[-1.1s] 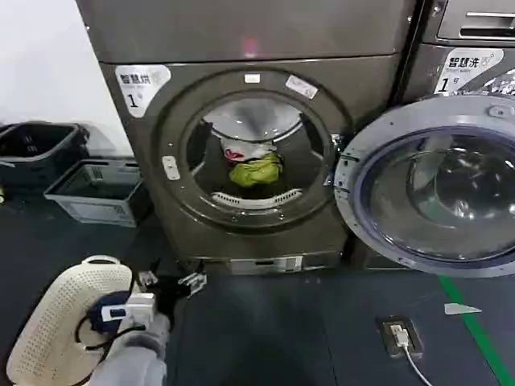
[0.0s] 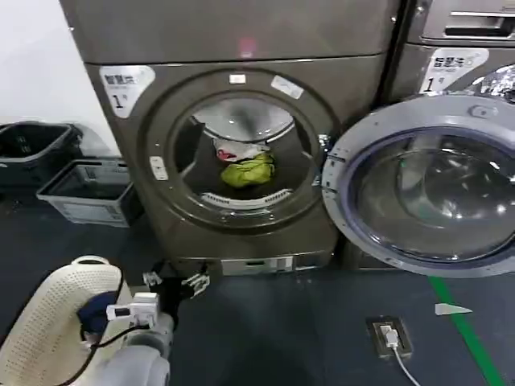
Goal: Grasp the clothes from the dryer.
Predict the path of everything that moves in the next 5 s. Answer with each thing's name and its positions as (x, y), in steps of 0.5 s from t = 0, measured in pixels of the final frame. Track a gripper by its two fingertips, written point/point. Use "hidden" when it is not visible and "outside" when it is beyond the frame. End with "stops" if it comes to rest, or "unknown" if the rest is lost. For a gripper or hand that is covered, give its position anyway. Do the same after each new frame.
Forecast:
lime green garment: (249, 171) (239, 171) (229, 171) (220, 171) (212, 173) (212, 175) (212, 183) (212, 191) (212, 201) (211, 211) (207, 225)

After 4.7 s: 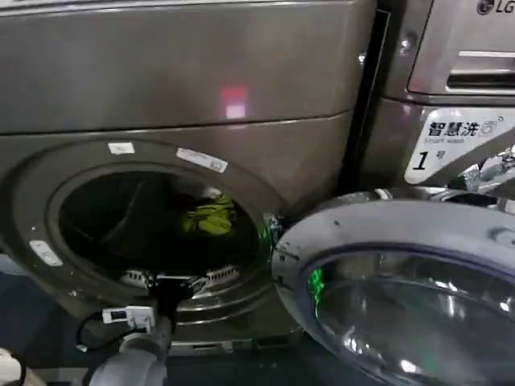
lime green garment: (209, 216) (206, 231) (204, 240) (204, 240) (204, 240) (204, 240) (204, 240) (201, 239) (197, 236) hidden hidden
robot's left gripper: (178, 266)/(210, 268) (177, 266)/(208, 268) (180, 247)/(210, 250) (188, 217)/(213, 221) (194, 197)/(211, 214) (207, 220)/(207, 244) (210, 232)/(209, 254) (213, 250)/(213, 251) (217, 254)/(217, 254) (228, 207)/(228, 207) (207, 174)/(207, 174)

